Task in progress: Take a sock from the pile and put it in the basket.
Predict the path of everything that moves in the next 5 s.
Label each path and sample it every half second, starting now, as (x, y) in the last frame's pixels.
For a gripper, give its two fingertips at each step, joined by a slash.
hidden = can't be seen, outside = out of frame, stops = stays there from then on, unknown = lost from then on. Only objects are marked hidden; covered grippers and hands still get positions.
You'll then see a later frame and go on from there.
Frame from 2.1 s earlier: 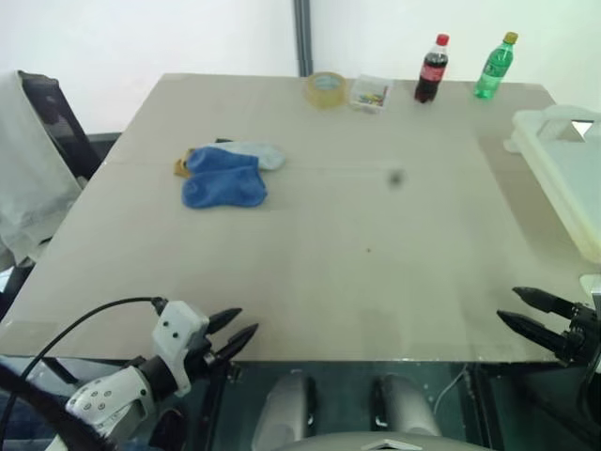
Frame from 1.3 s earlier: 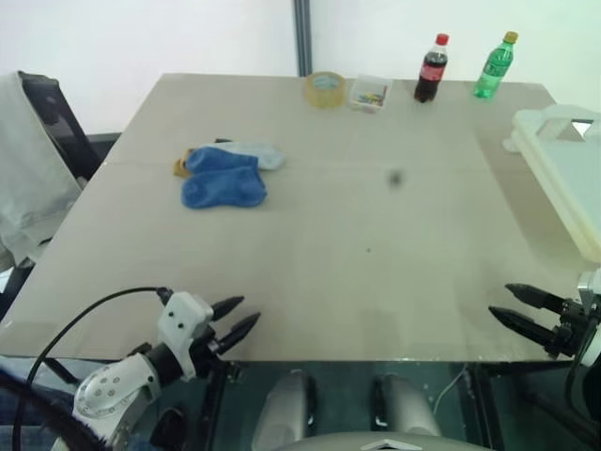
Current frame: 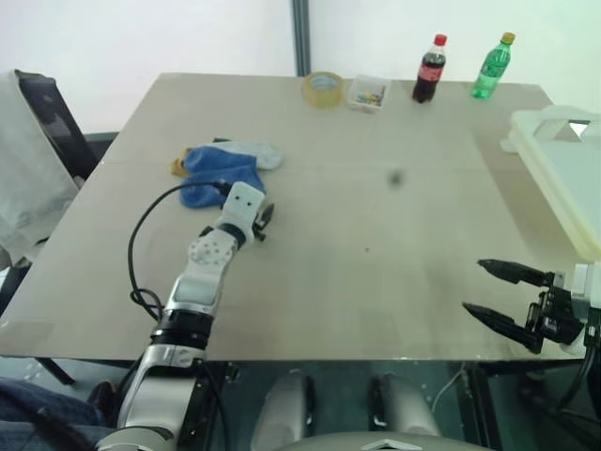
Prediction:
blue sock: (224, 188) (224, 188) (265, 197) (317, 209) (348, 216) (347, 216) (342, 221) (351, 249) (370, 271) (375, 267) (372, 266)
left gripper: (246, 192)/(273, 203) (239, 191)/(247, 195) (272, 194)/(283, 200) (312, 196)/(329, 207) (322, 196)/(342, 213) (314, 178)/(330, 194) (313, 205)/(323, 215) (317, 245)/(322, 249) (331, 263)/(338, 269) (331, 256)/(350, 269) (282, 231)/(309, 244)
right gripper: (477, 262)/(462, 303) (476, 262)/(460, 303) (466, 258)/(447, 292) (453, 252)/(431, 279) (414, 240)/(395, 254) (374, 229)/(370, 234) (378, 233)/(375, 237) (391, 251)/(388, 254) (415, 274)/(409, 278) (428, 265)/(411, 275) (448, 243)/(429, 269)

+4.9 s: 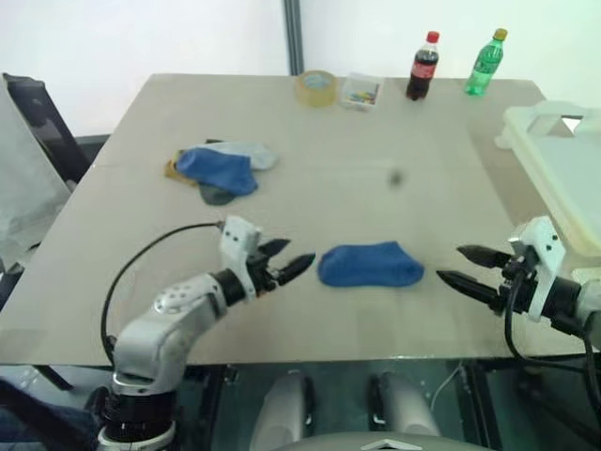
blue sock: (220, 169) (224, 166) (223, 166) (216, 164) (293, 185) (370, 205) (383, 208) (381, 207) stops
left gripper: (290, 241)/(316, 254) (252, 195)/(284, 204) (244, 177)/(272, 188) (241, 172)/(247, 176) (306, 180)/(314, 184) (370, 188)/(382, 192) (368, 187)/(382, 191) (347, 184)/(361, 190) (338, 180)/(351, 185) (348, 172)/(355, 177) (349, 179)/(357, 185)
right gripper: (456, 248)/(436, 272) (416, 221)/(400, 259) (414, 218)/(397, 255) (419, 217)/(401, 254) (432, 216)/(411, 245) (446, 214)/(421, 237) (439, 219)/(418, 232) (417, 227)/(407, 234) (401, 231)/(398, 235) stops

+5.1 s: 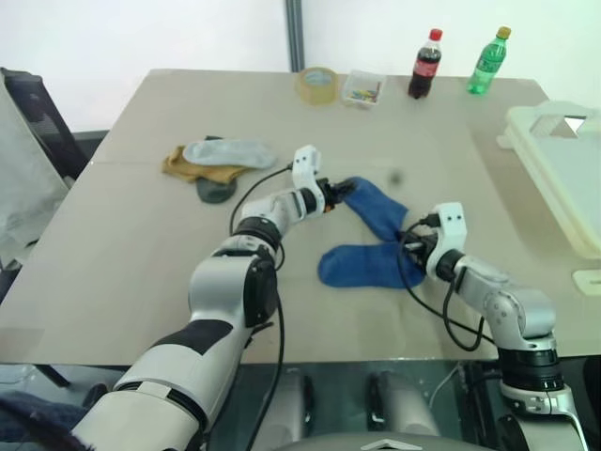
blue sock: (377, 208) (377, 208) (377, 208) (378, 209) (374, 206) (363, 206) (373, 256) (373, 259) stops
left gripper: (348, 181)/(357, 187) (347, 185)/(354, 190) (343, 188)/(346, 191) (347, 190)/(348, 193) (338, 185)/(341, 188) (316, 201)/(318, 204) (330, 249)/(332, 253) (329, 262)/(332, 266) (331, 261)/(334, 265) (337, 267)/(340, 271) (337, 258)/(340, 262)
right gripper: (399, 232)/(396, 236) (399, 232)/(396, 236) (399, 232)/(396, 236) (399, 232)/(396, 236) (402, 222)/(399, 225) (408, 207)/(406, 210) (420, 247)/(418, 251) (424, 248)/(422, 252) (419, 250)/(417, 254) (412, 267)/(406, 273) (392, 240)/(375, 260)

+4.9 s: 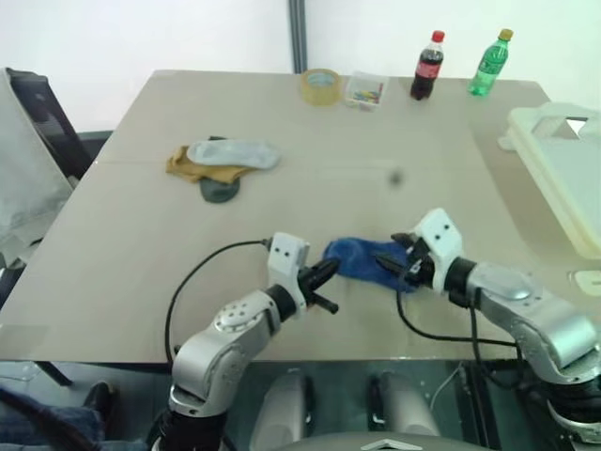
blue sock: (373, 266) (373, 264) (374, 264) (378, 263) (378, 263) (381, 262) (390, 264) (398, 267) stops
blue sock: (373, 262) (373, 261) (374, 261) (378, 260) (378, 259) (381, 259) (390, 260) (398, 264) stops
left gripper: (337, 258)/(340, 262) (328, 253)/(337, 257) (300, 237)/(328, 241) (357, 242)/(352, 250) (368, 233)/(359, 244) (369, 239)/(364, 248) (395, 220)/(385, 241) (414, 228)/(409, 244) (417, 229)/(409, 244) (421, 229)/(410, 245) (400, 227)/(399, 243)
right gripper: (391, 236)/(374, 256) (394, 252)/(378, 272) (395, 252)/(378, 272) (395, 253)/(378, 272) (395, 253)/(378, 271) (394, 253)/(378, 271) (397, 257)/(381, 275) (406, 262)/(391, 279) (409, 264)/(396, 276) (412, 266)/(402, 274) (397, 263)/(391, 268)

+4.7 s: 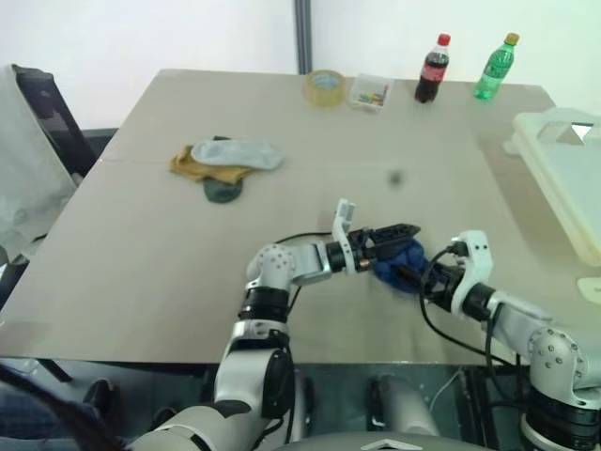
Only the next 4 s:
blue sock: (401, 269) (398, 266) (395, 263) (428, 233) (542, 176) hidden hidden hidden (592, 184)
blue sock: (401, 266) (398, 264) (395, 261) (428, 232) (542, 174) hidden hidden hidden (592, 182)
left gripper: (420, 228)/(409, 243) (388, 226)/(392, 243) (356, 223)/(375, 242) (354, 225)/(378, 254) (379, 198)/(404, 236) (389, 180)/(416, 220) (384, 177)/(411, 216) (375, 178)/(402, 216) (367, 179)/(394, 217)
right gripper: (398, 264)/(392, 269) (397, 263)/(391, 268) (396, 262)/(391, 266) (429, 233)/(424, 239) outside outside outside outside (545, 142)/(525, 149)

